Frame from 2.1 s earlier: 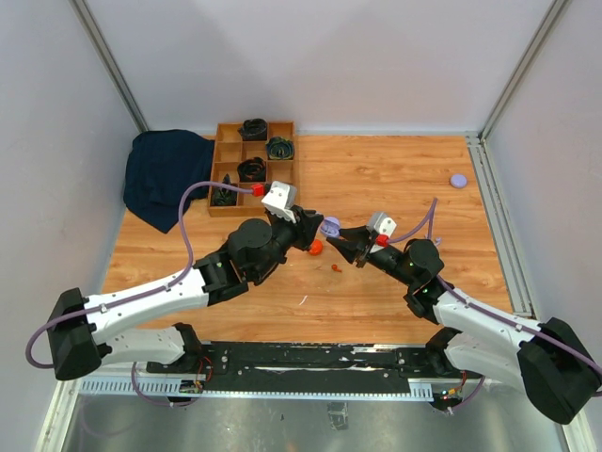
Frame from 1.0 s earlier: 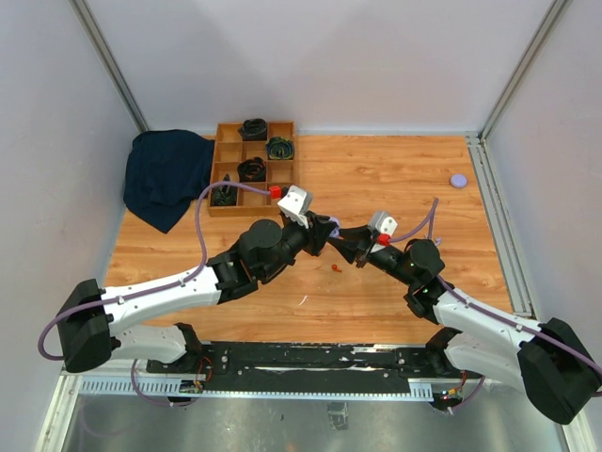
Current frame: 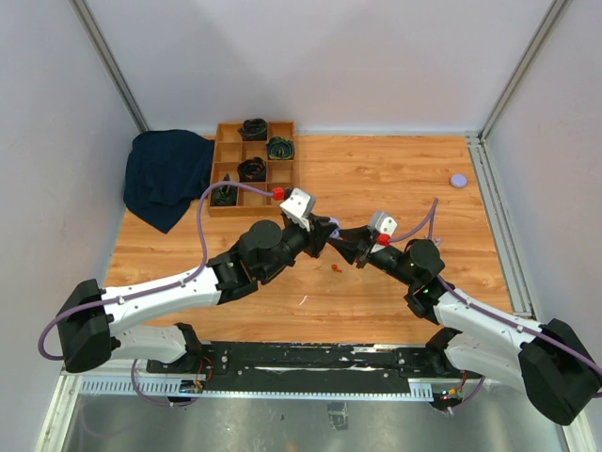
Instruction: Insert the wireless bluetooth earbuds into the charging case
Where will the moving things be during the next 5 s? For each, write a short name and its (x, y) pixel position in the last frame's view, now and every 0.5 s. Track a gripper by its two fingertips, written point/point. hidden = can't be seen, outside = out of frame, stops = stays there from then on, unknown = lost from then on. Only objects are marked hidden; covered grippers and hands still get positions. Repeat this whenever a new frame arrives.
purple charging case: (332, 228) (329, 229) (326, 231) (322, 233) (317, 239) (317, 244) (323, 244) (346, 233) (369, 222) (375, 220) (377, 221)
robot's left gripper: (330, 220)/(336, 223) (328, 225)/(336, 231) (309, 215)/(331, 231) (299, 214)/(318, 232) (311, 229)/(322, 246) (317, 235)/(321, 249) (309, 228)/(316, 245) (241, 199)/(273, 207) (206, 207)/(243, 210) (194, 207)/(230, 204) (190, 207)/(227, 202)
robot's right gripper: (327, 236)/(331, 230) (327, 237)/(331, 231) (327, 238)/(330, 231) (320, 244)/(322, 236) (315, 251)/(317, 244) (315, 252)/(317, 244) (320, 255)/(321, 248) (349, 239)/(353, 236) (368, 224)/(372, 224) (374, 223)/(382, 225) (386, 212)/(407, 214)

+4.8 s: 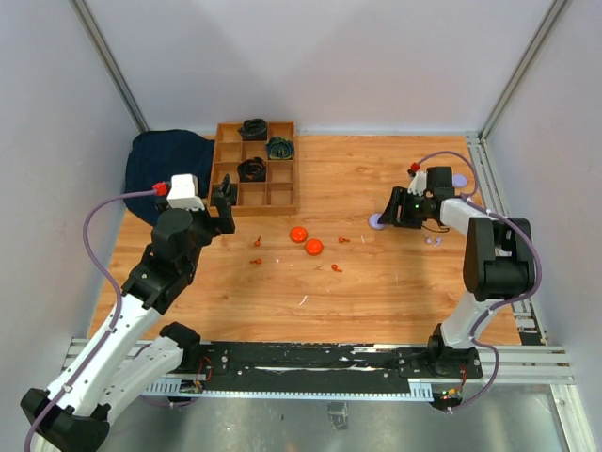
purple charging case: (458, 181) hidden (458, 181) (458, 181) (458, 181) hidden hidden (328, 212) (310, 229) hidden hidden
robot's left gripper: (192, 207)/(228, 203) (189, 207)/(225, 202) (192, 207)/(228, 203) (196, 208)/(231, 204) (198, 208)/(233, 205) (204, 208)/(239, 207) (222, 209)/(254, 211) (251, 213)/(277, 216) (276, 224)/(294, 225) (290, 232)/(302, 234) (297, 237)/(303, 238)
robot's right gripper: (379, 221)/(394, 224) (409, 183)/(437, 184) (447, 179)/(476, 181) (446, 180)/(468, 183) (448, 180)/(463, 182) (435, 177)/(450, 177) (378, 182)/(392, 175) (336, 210)/(345, 193) (306, 238)/(309, 218) (297, 248)/(299, 227) (297, 249)/(298, 228)

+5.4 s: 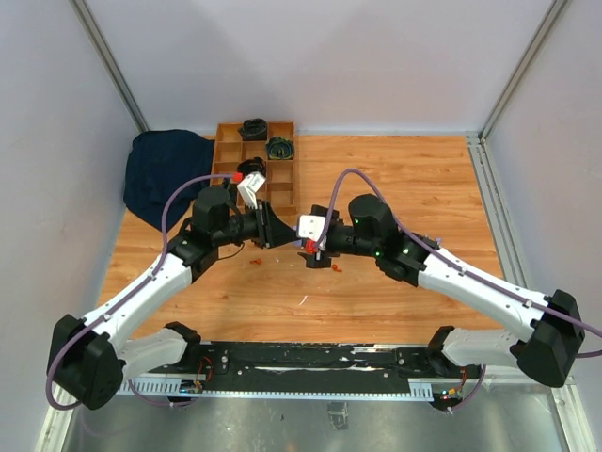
purple charging case: (297, 235) (292, 223) (291, 218) (296, 221) (297, 222) (299, 226) (300, 230) (303, 230) (310, 227) (321, 229) (320, 241)
robot's left gripper: (296, 235)/(300, 235) (287, 223)/(290, 224) (287, 218)/(290, 218) (291, 223)/(294, 221) (293, 224)/(296, 220) (296, 229)/(297, 224) (298, 232)/(298, 226) (297, 239)/(298, 218) (276, 224)/(285, 215) (284, 222)/(298, 241) (305, 232)/(314, 267)
robot's right gripper: (298, 252)/(301, 220) (305, 244)/(314, 215) (298, 240)/(307, 215) (303, 250)/(311, 215) (301, 238)/(305, 213) (298, 234)/(301, 220) (299, 232)/(301, 224) (303, 235)/(304, 227) (311, 227)/(313, 218) (326, 236)/(327, 226) (325, 249)/(325, 240)

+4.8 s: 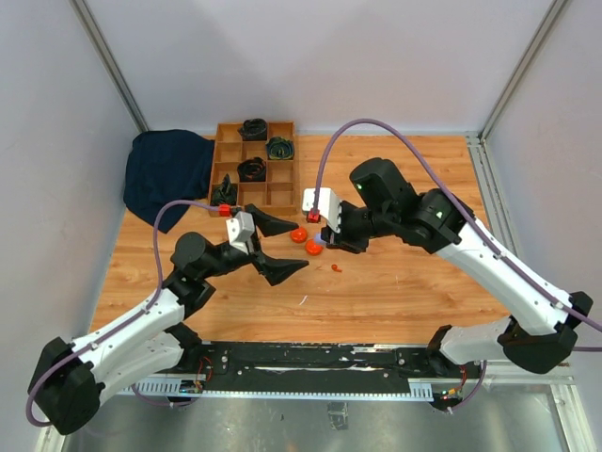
purple charging case: (321, 238) (319, 249) (316, 250) (315, 250) (313, 250) (310, 251) stops
robot's left gripper: (298, 226)/(308, 261) (312, 235)/(318, 267) (318, 246)/(320, 262) (319, 248)/(320, 257) (317, 248)/(318, 256) (308, 248)/(310, 257) stops
robot's right gripper: (327, 245)/(328, 236) (326, 255)/(326, 247) (323, 255)/(323, 247) (323, 255)/(323, 247) (322, 257)/(322, 245) (331, 263)/(331, 242) (316, 256)/(315, 239) (310, 256)/(308, 247) stops

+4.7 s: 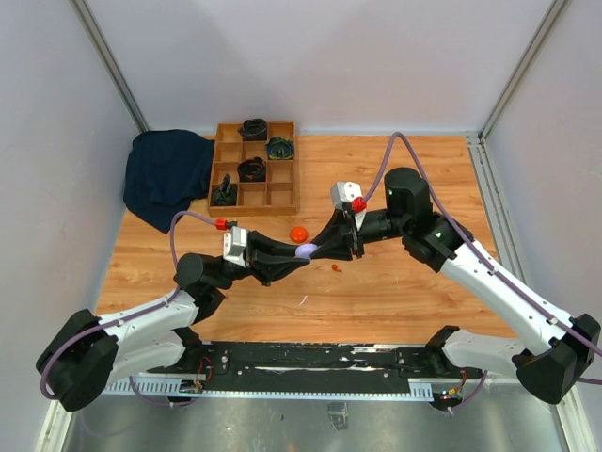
robot's left gripper: (308, 252)/(309, 259) (308, 252)/(309, 259) (307, 253)/(308, 260) (307, 255)/(308, 262) (302, 254)/(304, 261) (300, 254)/(302, 260) (300, 256)/(303, 262) (298, 259)/(300, 265) stops
robot's right gripper: (310, 255)/(309, 247) (310, 255)/(309, 244) (311, 253)/(310, 239) (314, 245)/(315, 227) (331, 226)/(350, 201) (376, 230)/(409, 223) (408, 231)/(441, 236) (413, 229)/(444, 234) (402, 227)/(430, 231) (398, 230)/(423, 235) (398, 238)/(423, 244)

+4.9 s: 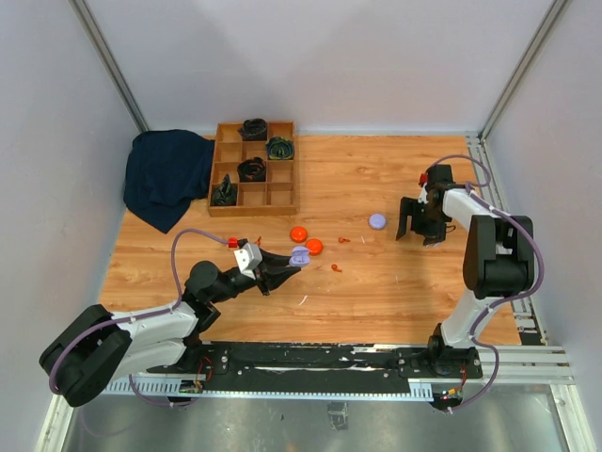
purple earbud: (429, 243) (427, 241) (426, 239) (426, 237) (425, 237) (421, 237) (407, 246) hidden (403, 247) stops
robot's right gripper: (398, 238)/(423, 243) (412, 228)/(437, 232) (415, 233)/(432, 237) (414, 234)/(430, 239) (413, 232)/(430, 236) (414, 233)/(422, 235) (398, 244)/(403, 245) (389, 254)/(396, 254) (391, 252)/(404, 251) (389, 236)/(407, 233) (389, 242)/(406, 239)

